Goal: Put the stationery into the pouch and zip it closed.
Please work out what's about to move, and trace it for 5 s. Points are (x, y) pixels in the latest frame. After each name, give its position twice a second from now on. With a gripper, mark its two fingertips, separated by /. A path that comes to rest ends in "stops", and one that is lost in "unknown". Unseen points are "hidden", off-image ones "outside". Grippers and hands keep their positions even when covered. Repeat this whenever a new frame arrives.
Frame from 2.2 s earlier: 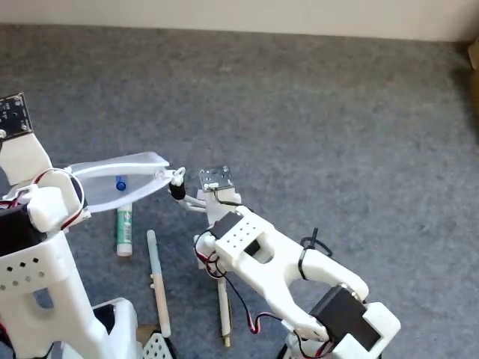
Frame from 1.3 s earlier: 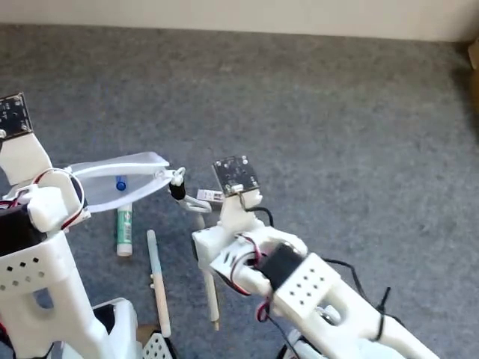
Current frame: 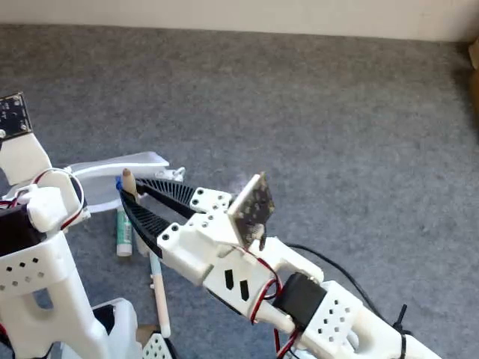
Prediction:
white pen with tan tip: (135, 213) (120, 185) (112, 177) (105, 169) (107, 170) (115, 179) (116, 179) (117, 179) (117, 179) (117, 179) (111, 177)
right gripper: (121, 190)/(136, 182) (114, 170)/(135, 158) (103, 163)/(122, 152) (93, 156)/(109, 145) (90, 154)/(107, 137) (92, 155)/(113, 126) (117, 190)/(135, 162) (140, 221)/(158, 196) (146, 230)/(165, 209) (149, 258)/(173, 239) (145, 258)/(171, 242)

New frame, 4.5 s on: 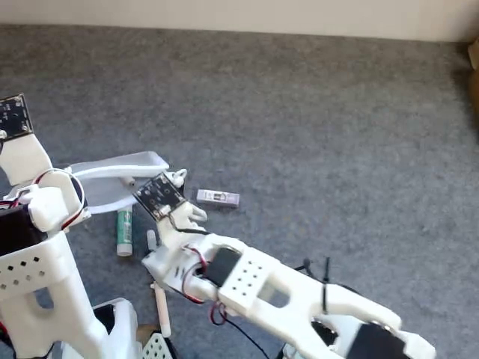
translucent zipper pouch: (116, 181) (110, 180) (104, 180) (88, 182) (70, 185) (59, 187) (59, 187) (59, 187) (73, 182) (101, 177) (114, 176)
white pen with tan tip: (117, 179) (111, 177) (106, 176) (88, 179) (67, 183) (54, 185) (54, 185) (54, 185) (70, 179) (102, 172) (117, 171)
pastel blue and pink pen: (159, 283) (159, 283) (159, 283) (159, 283) (159, 283) (159, 283) (167, 282) (186, 282) (194, 276) (185, 260) (174, 243)
blue-capped pen: hidden hidden hidden hidden hidden (74, 175) (74, 175) (74, 175) (88, 171) hidden hidden
left gripper: (66, 190)/(72, 188) (61, 191)/(67, 189) (56, 191)/(62, 189) (41, 197)/(47, 195) (24, 205)/(30, 202) (14, 209)/(19, 206) (14, 209)/(19, 206) (14, 209)/(19, 206) (27, 201)/(33, 198) (53, 189)/(59, 187) (66, 186)/(72, 184)
right gripper: (149, 258)/(173, 239) (145, 258)/(171, 242) (141, 258)/(169, 245) (142, 259)/(170, 247) (145, 261)/(172, 249) (147, 260)/(170, 251) (151, 257)/(165, 249) (162, 254)/(172, 247) (166, 246)/(178, 238) (160, 232)/(172, 223) (152, 216)/(165, 207)

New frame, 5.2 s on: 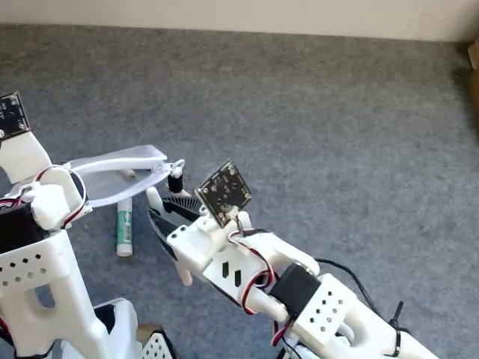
translucent zipper pouch: (115, 176) (115, 176) (115, 176) (115, 177) (115, 178) (107, 180) (94, 182) (78, 185) stops
white pen with tan tip: (117, 171) (117, 171) hidden hidden (117, 176) (110, 176) (97, 176) (80, 177) stops
pastel blue and pink pen: (169, 236) (135, 191) (118, 168) (106, 153) (109, 176) (99, 186) (78, 187) (60, 190) stops
left gripper: (66, 186)/(72, 185) (66, 186)/(72, 185) (66, 187)/(72, 186) (67, 188)/(73, 186) (67, 188)/(73, 186) (59, 190)/(65, 188) (45, 195)/(51, 192) (30, 201)/(36, 198) stops
right gripper: (149, 209)/(162, 200) (124, 169)/(141, 159) (109, 146)/(128, 136) (98, 127)/(120, 115) (107, 120)/(132, 101) (113, 120)/(139, 97) (117, 123)/(144, 102) (129, 131)/(155, 109) (176, 136)/(205, 122) (203, 167)/(229, 148) (210, 200)/(229, 177)

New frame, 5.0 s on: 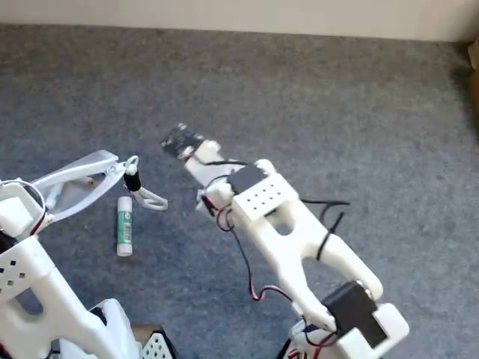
translucent zipper pouch: (74, 185) (74, 185) (74, 185) (74, 185) (96, 180) (116, 176) (121, 175) stops
white pen with tan tip: (76, 178) (76, 178) (76, 179) (76, 179) (98, 175) (119, 171) (126, 171) stops
pastel blue and pink pen: (56, 191) (56, 191) (56, 192) (56, 192) (76, 184) (96, 178) (102, 177) stops
small lilac eraser: (218, 198) hidden hidden hidden (239, 193) hidden (234, 152) (212, 161) (168, 168) (139, 167) (116, 164)
left gripper: (27, 203)/(33, 200) (27, 203)/(33, 200) (27, 204)/(33, 201) (27, 204)/(33, 201) (48, 195)/(54, 193) (67, 187)/(73, 185) (72, 185)/(78, 183) stops
right gripper: (210, 200)/(229, 177) (210, 212)/(225, 186) (213, 211)/(224, 188) (212, 211)/(223, 194) (221, 200)/(233, 188) (231, 178)/(244, 168) (226, 158)/(243, 149) (197, 161)/(216, 153) (151, 169)/(172, 156) (123, 168)/(144, 154) (100, 164)/(121, 150)

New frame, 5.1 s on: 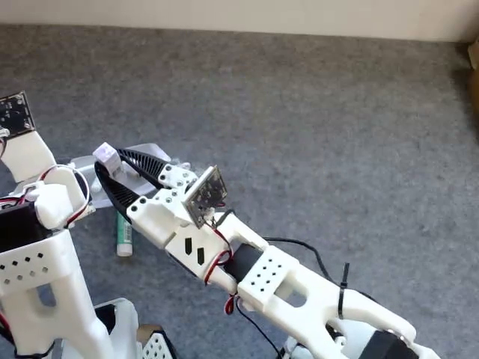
translucent zipper pouch: (121, 175) (121, 175) (121, 175) (120, 175) (119, 177) (109, 180) (89, 183) (58, 194) (38, 201) (22, 206) (6, 212)
white pen with tan tip: (126, 171) (126, 171) (126, 171) (126, 171) (126, 172) hidden (89, 177) (64, 184) (43, 193) (24, 202) (6, 210)
pastel blue and pink pen: (102, 177) (102, 177) (102, 177) (101, 177) (100, 179) (88, 183) (66, 188) (33, 203) hidden hidden hidden
small lilac eraser: (112, 163) (123, 170) (129, 171) (123, 173) (115, 180) (101, 188) (83, 189) (45, 199) hidden hidden hidden
left gripper: (70, 185)/(76, 184) (70, 185)/(76, 184) (70, 185)/(76, 184) (70, 185)/(76, 184) (70, 186)/(76, 185) (62, 190)/(68, 188) (41, 196)/(47, 193) (13, 215)/(18, 211) outside outside outside
right gripper: (96, 163)/(117, 150) (107, 174)/(126, 150) (118, 179)/(142, 157) (121, 186)/(132, 175) (120, 191)/(124, 187) (118, 198)/(122, 194) (121, 213)/(125, 209) (122, 229)/(126, 224) (119, 230)/(130, 223) (114, 226)/(134, 218) (110, 222)/(138, 214)

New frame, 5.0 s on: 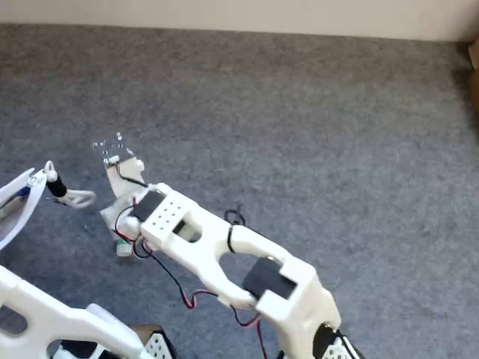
translucent zipper pouch: (6, 212) (6, 212) (6, 212) (23, 202) (54, 187) (87, 177) (104, 174) stops
white pen with tan tip: (6, 210) (6, 210) (6, 210) (23, 199) (52, 182) (87, 171) (110, 167) stops
small lilac eraser: hidden hidden hidden hidden (33, 196) (68, 179) (90, 173) stops
green and white glue stick: (124, 226) (125, 222) (129, 222) (143, 210) (164, 186) (181, 156) (192, 146) (200, 159) (198, 166) stops
blue-capped pen: (14, 197) (14, 197) (14, 197) (32, 188) (64, 175) (95, 167) hidden hidden hidden hidden hidden
left gripper: outside outside outside outside (13, 211)/(18, 208) (41, 194)/(47, 191) (58, 188)/(64, 185) stops
right gripper: (110, 222)/(138, 214) (113, 216)/(134, 209) (116, 214)/(132, 208) (130, 201)/(145, 194) (151, 177)/(166, 171) (169, 147)/(185, 142) (180, 137)/(196, 131) (187, 151)/(202, 144) (185, 159)/(200, 151) stops

